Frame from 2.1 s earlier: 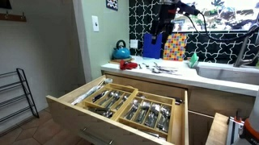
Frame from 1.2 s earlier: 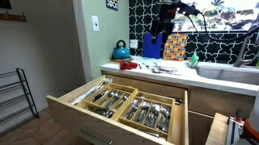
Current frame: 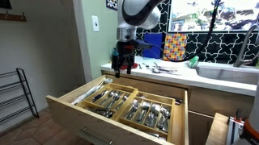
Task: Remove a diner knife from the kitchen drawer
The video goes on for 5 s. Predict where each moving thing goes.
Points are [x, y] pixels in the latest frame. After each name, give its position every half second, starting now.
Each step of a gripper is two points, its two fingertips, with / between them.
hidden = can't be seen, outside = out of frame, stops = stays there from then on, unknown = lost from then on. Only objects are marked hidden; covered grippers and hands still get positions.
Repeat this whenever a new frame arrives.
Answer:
gripper: [128, 74]/[118, 78] [117, 86]/[107, 92] [116, 86]/[107, 93] [116, 88]/[107, 95] [114, 96]/[105, 103] [111, 101]/[103, 108] [109, 104]/[102, 110] [109, 106]/[104, 110] [109, 107]/[105, 110] [108, 107]/[106, 110] [108, 108]/[105, 110]

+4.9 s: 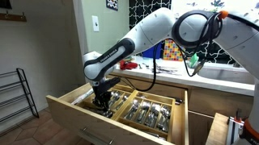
silver dinner knife: [100, 110] [99, 107] [99, 103] [101, 98] [107, 90] [115, 81] [131, 70] [146, 65] [152, 63] [156, 62] [155, 62]
gripper: [108, 108]/[106, 110] [106, 105]/[104, 107] [104, 99]/[101, 100] [108, 100]/[106, 101] [112, 95]/[110, 97] [120, 79]/[117, 81] [137, 68]/[134, 70] [150, 62]/[148, 64] [160, 59]/[158, 62] stops

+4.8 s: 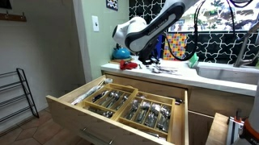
silver dinner knife: [155, 62] [155, 62] [152, 64] [148, 66] [147, 67] stops
gripper: [158, 60]/[157, 63] [158, 60]/[156, 63] [155, 63]/[153, 65] [151, 65]/[149, 67] [149, 66]/[148, 68] [148, 67]/[147, 69] [148, 68]/[147, 70] [148, 67]/[146, 70] [145, 62]/[141, 70] [141, 56]/[134, 65] [144, 44]/[137, 53]

